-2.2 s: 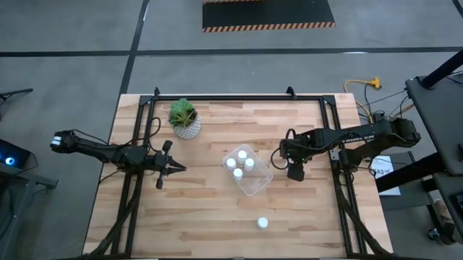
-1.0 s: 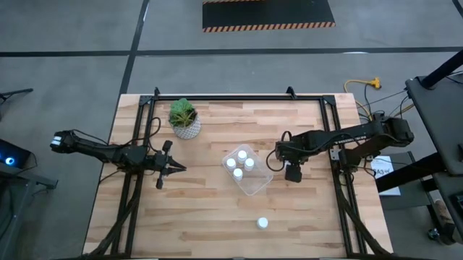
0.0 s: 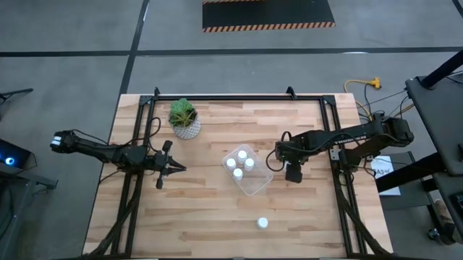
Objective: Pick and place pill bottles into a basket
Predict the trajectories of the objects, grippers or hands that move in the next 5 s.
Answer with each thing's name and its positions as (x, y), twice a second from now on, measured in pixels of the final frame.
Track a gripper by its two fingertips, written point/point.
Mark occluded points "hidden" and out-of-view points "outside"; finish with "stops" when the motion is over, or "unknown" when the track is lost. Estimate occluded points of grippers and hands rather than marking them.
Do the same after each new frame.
robot's right gripper: (288, 169)/(289, 163) (285, 165)/(285, 159) (278, 160)/(278, 154) (269, 163)/(269, 157) (264, 169)/(264, 163) (260, 171)/(259, 165) (256, 175)/(255, 168) stops

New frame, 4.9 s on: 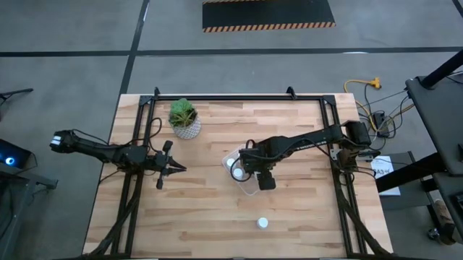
robot's right gripper: (259, 176)/(258, 168) (259, 176)/(258, 168) (258, 177)/(257, 166) (258, 187)/(256, 175) (259, 209)/(257, 196) (263, 222)/(262, 207) (265, 228)/(263, 212) (265, 228)/(263, 213) (265, 230)/(263, 214) (264, 230)/(262, 216) (262, 229)/(260, 218)

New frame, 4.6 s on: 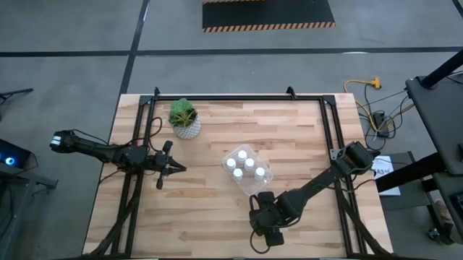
robot's right gripper: (264, 230)/(261, 216) (262, 228)/(261, 219) (262, 218)/(261, 211) (249, 189)/(248, 182) (249, 181)/(248, 174) (250, 186)/(249, 179) (248, 187)/(247, 181) stops

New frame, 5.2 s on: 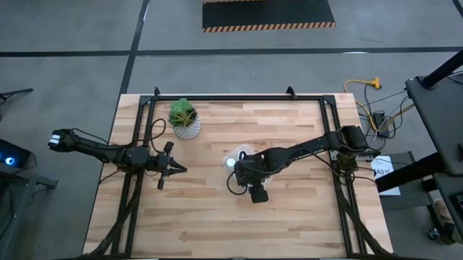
robot's right gripper: (248, 190)/(246, 181) (248, 191)/(247, 182) (248, 191)/(247, 182) (248, 192)/(246, 181) (249, 192)/(246, 178) (245, 179)/(242, 164) (258, 167)/(256, 155) (280, 160)/(279, 153) (289, 156)/(289, 156) (295, 155)/(295, 155) (297, 154)/(297, 154)

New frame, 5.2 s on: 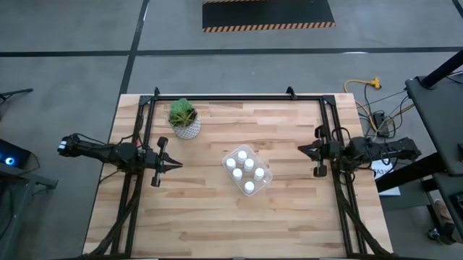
robot's right gripper: (298, 148)/(298, 148) (296, 150)/(296, 150) (293, 157)/(293, 157) (289, 160)/(289, 160) stops

